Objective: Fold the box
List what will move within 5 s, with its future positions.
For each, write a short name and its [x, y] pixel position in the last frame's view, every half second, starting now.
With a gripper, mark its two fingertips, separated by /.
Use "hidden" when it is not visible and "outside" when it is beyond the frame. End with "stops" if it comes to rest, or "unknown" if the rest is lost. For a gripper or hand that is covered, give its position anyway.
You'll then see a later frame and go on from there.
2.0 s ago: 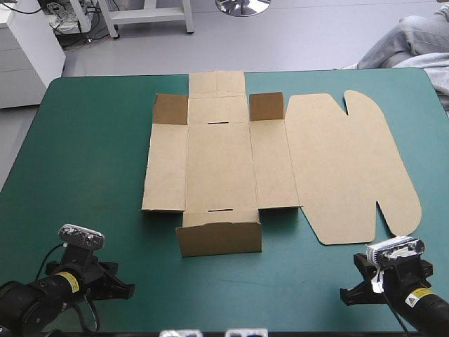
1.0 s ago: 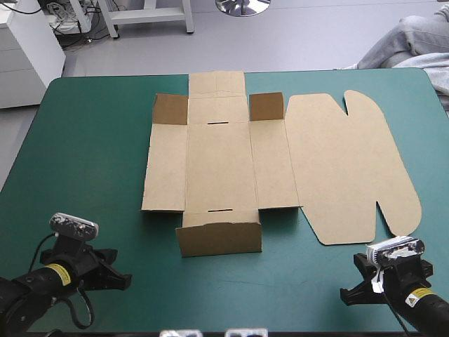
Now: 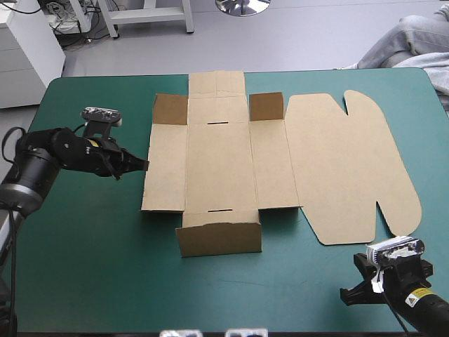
brown cardboard box: [276, 164] [276, 164] [276, 164] [277, 164] [278, 164] [276, 159] [284, 152] [291, 177] [263, 208] [265, 220] [255, 230]
left gripper: [121, 154]/[126, 157] [108, 154]/[110, 159] [131, 173]/[134, 171] [161, 188]/[166, 179] [174, 184]/[177, 180] [173, 170]/[177, 167] [175, 143]/[179, 142] [188, 120]/[192, 123] [200, 124]/[202, 130] [199, 128]/[201, 134] [203, 141]/[204, 148]
right gripper: [355, 258]/[361, 255] [355, 258]/[361, 255] [355, 258]/[361, 255] [354, 258]/[360, 255] [352, 258]/[358, 255] [352, 258]/[358, 255] [352, 258]/[358, 255] [353, 256]/[360, 253] [361, 239]/[367, 235] [373, 202]/[380, 198] [364, 139]/[371, 135]

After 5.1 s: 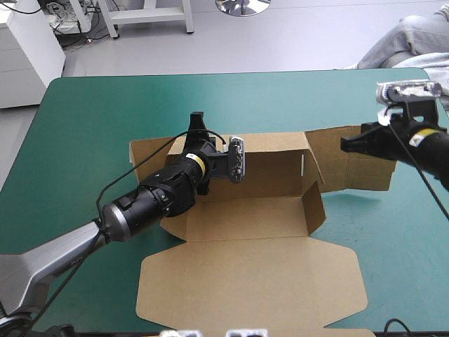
brown cardboard box: [253, 231] [249, 227] [244, 229] [240, 230] [235, 230] [233, 231] [231, 232] [229, 232] [232, 233] [237, 233] [242, 234]
left gripper: [204, 143]/[205, 150] [203, 134]/[203, 141] [205, 136]/[206, 143] [203, 136]/[204, 143] [201, 135]/[202, 142] [201, 134]/[202, 141] [201, 134]/[202, 141] [201, 133]/[202, 141] [202, 135]/[203, 142] [204, 136]/[205, 143] [206, 137]/[207, 145]
right gripper: [362, 128]/[368, 124] [330, 94]/[335, 91] [326, 112]/[331, 110] [322, 138]/[328, 135] [319, 164]/[324, 161] [310, 175]/[315, 172] [300, 183]/[304, 180] [289, 191]/[293, 187] [288, 183]/[293, 178] [290, 172]/[297, 165] [292, 160]/[300, 152]

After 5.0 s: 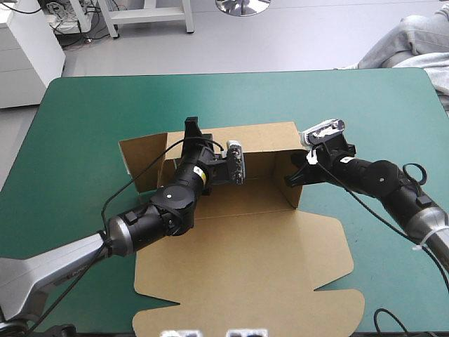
brown cardboard box: [241, 234] [251, 235] [256, 235] [259, 234] [259, 236] [259, 237] [271, 238] [270, 229] [268, 224] [263, 222] [263, 222]
left gripper: [205, 138]/[206, 145] [219, 135]/[220, 144] [232, 138]/[230, 152] [200, 141]/[200, 158] [79, 113]/[89, 119] [82, 149]/[88, 153] [82, 161]/[87, 165] stops
right gripper: [292, 161]/[300, 152] [292, 156]/[299, 149] [292, 150]/[298, 145] [294, 149]/[300, 144] [293, 151]/[299, 146] [293, 152]/[299, 147] [307, 152]/[314, 148] [302, 140]/[308, 137] [287, 133]/[301, 129] [273, 134]/[299, 126] [278, 149]/[307, 140]

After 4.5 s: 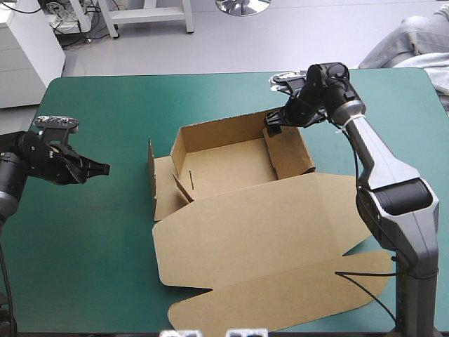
brown cardboard box: [263, 222] [263, 222] [264, 222] [262, 222] [274, 182] [273, 173] [278, 180] [283, 179] [291, 180] [290, 178] [289, 176]
left gripper: [83, 162]/[88, 166] [83, 163]/[88, 166] [84, 164]/[88, 167] [85, 164]/[90, 167] [87, 161]/[92, 165] [109, 151]/[114, 155] [166, 133]/[167, 138] [174, 123]/[176, 128] [188, 120]/[188, 126] [197, 122]/[197, 128] [206, 125]/[206, 130]
right gripper: [272, 133]/[299, 125] [277, 148]/[306, 139] [283, 162]/[312, 153] [296, 163]/[303, 160] [336, 123]/[344, 121] [346, 108]/[353, 105] [340, 115]/[348, 112] [344, 116]/[352, 113] [348, 115]/[355, 112] [346, 113]/[354, 110] [344, 111]/[352, 109]

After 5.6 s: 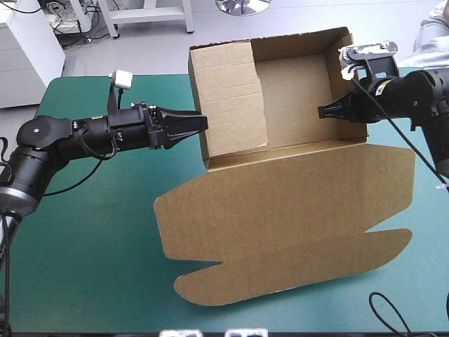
brown cardboard box: [284, 167] [271, 163] [256, 167] [245, 160] [240, 171] [250, 211] [245, 223] [246, 224] [246, 223] [241, 223] [241, 223]
left gripper: [207, 119]/[207, 126] [202, 109]/[202, 116] [184, 108]/[186, 115] [162, 113]/[173, 118] [161, 120]/[168, 122] [174, 147]/[181, 149] [173, 163]/[180, 165] [173, 165]/[183, 168] [168, 159]/[190, 163] [161, 151]/[183, 155] [139, 196]/[155, 200]
right gripper: [338, 111]/[346, 108] [329, 108]/[336, 105] [312, 109]/[319, 107] [299, 107]/[307, 104] [296, 116]/[303, 114] [298, 148]/[305, 146] [290, 165]/[296, 163] [287, 166]/[299, 163] [277, 166]/[306, 159] [277, 162]/[310, 153] [276, 162]/[308, 153]

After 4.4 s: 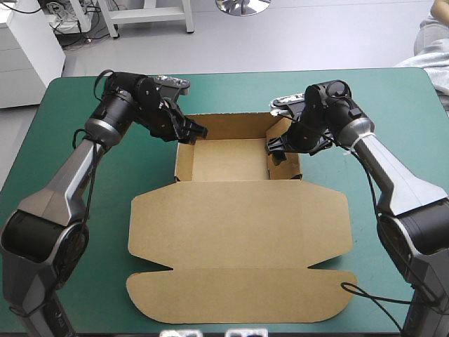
brown cardboard box: [241, 223] [241, 223] [241, 223] [241, 223] [240, 223] [311, 193] [367, 175] [374, 171] stops
left gripper: [167, 138]/[192, 143] [145, 183]/[163, 187] [123, 227]/[135, 231] [102, 271]/[107, 275] [104, 270]/[110, 274] [106, 267]/[111, 271] [107, 266]/[112, 269] [107, 265]/[112, 269] [111, 264]/[117, 267] [113, 254]/[118, 258] [110, 247]/[117, 250]
right gripper: [277, 162]/[311, 153] [276, 162]/[309, 153] [275, 161]/[307, 153] [274, 161]/[305, 152] [285, 160]/[294, 157] [356, 131]/[363, 129] [430, 135]/[436, 136] [438, 121]/[448, 125] [402, 76]/[423, 78] [333, 113]/[343, 110] [349, 177]/[357, 173]

